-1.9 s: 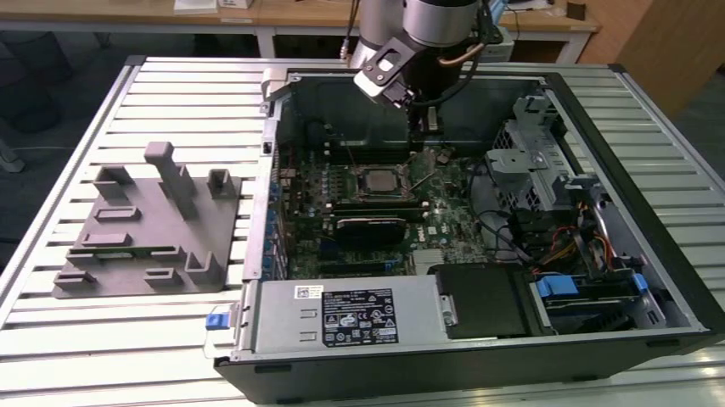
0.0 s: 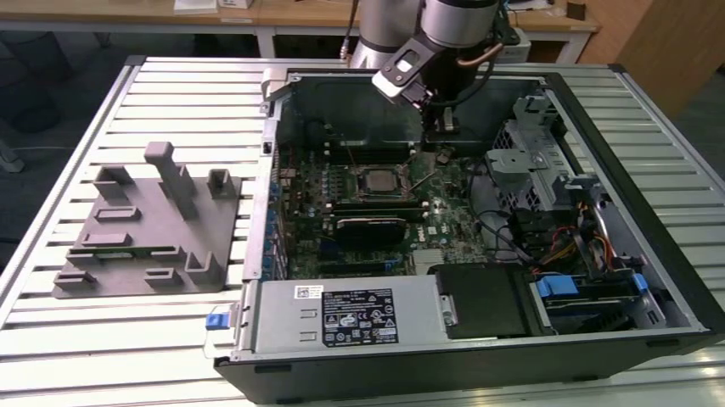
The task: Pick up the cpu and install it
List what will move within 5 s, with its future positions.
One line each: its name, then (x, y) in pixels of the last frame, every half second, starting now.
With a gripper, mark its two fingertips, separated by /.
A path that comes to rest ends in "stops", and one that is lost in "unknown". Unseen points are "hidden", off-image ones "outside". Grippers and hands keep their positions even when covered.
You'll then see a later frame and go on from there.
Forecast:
gripper: (426, 155)/(426, 155) (431, 156)/(431, 156) (435, 157)/(435, 157) (438, 158)/(438, 158) (440, 159)/(439, 159) (440, 160)/(440, 160) (441, 160)/(441, 160) (441, 162)/(441, 162) (440, 165)/(440, 164) stops

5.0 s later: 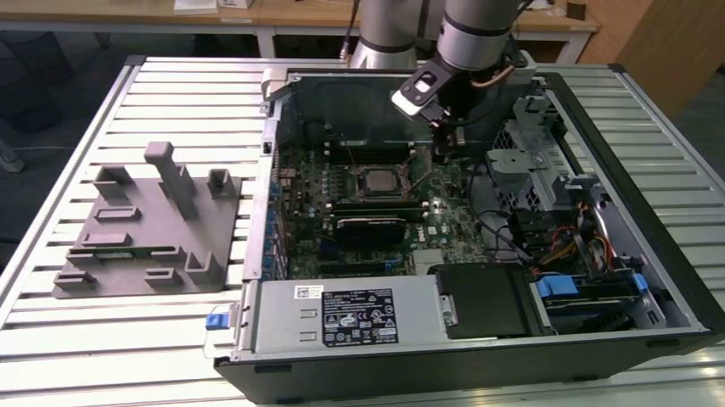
gripper: (435, 165)/(435, 165) (434, 165)/(434, 165) (433, 165)/(432, 165) (430, 166)/(430, 165) (427, 166)/(427, 165) (425, 166)/(425, 165) (423, 166)/(423, 166) (421, 166)/(421, 166) (419, 166)/(419, 166) stops

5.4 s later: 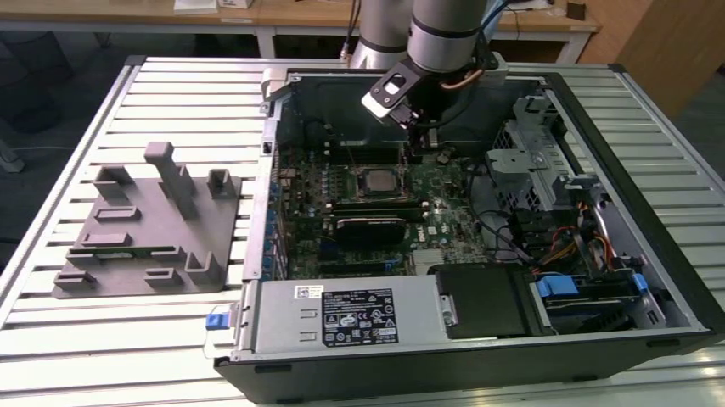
metal CPU socket retention bracket: (403, 165) (402, 165) (399, 166) (394, 167) (389, 169) (387, 170) (385, 172) (384, 174) (383, 177) stops
gripper: (413, 167)/(413, 167) (411, 168)/(411, 167) (407, 168)/(406, 168) (398, 170)/(398, 170) (385, 172)/(385, 172) (383, 173)/(382, 173) (380, 175)/(380, 174) (374, 177)/(374, 177) (372, 179)/(371, 178) stops

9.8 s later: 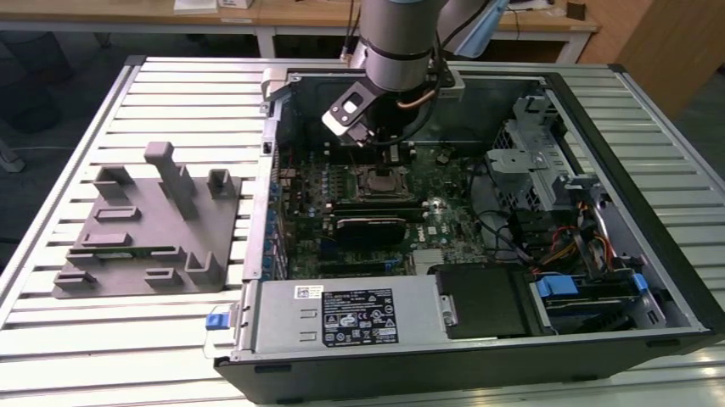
gripper: (381, 179)/(381, 179) (384, 179)/(384, 179) (385, 179)/(385, 179) (385, 179)/(385, 179) (385, 178)/(385, 177) (386, 176)/(385, 176) (386, 174)/(386, 174) (386, 170)/(386, 169) (387, 164)/(387, 164) (388, 158)/(388, 157) (389, 156)/(389, 156)

